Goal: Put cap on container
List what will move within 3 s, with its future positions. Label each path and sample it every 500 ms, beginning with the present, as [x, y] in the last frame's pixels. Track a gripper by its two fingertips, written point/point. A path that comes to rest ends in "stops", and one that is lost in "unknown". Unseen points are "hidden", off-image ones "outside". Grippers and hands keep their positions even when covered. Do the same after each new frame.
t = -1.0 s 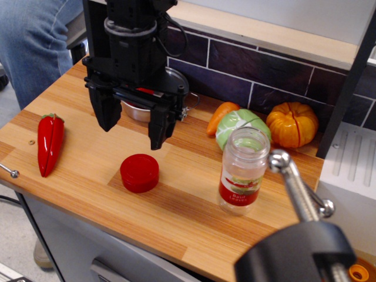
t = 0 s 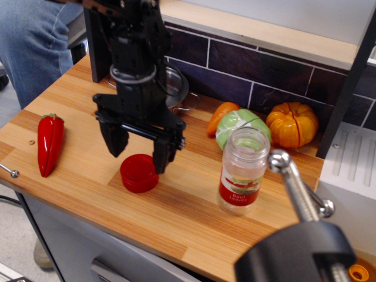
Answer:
red cap: [140, 173] [140, 173] [140, 172] [183, 129] [231, 136] [251, 134] [263, 100]
clear basil jar: [243, 172] [243, 172] [243, 172] [243, 172] [243, 172] [249, 172] [253, 171]
black gripper: [116, 156]/[160, 173] [121, 168]/[160, 185] [120, 172]/[159, 186] [157, 130]/[206, 137] [201, 141]/[262, 143] [221, 143]/[281, 144] [234, 109]/[293, 107]

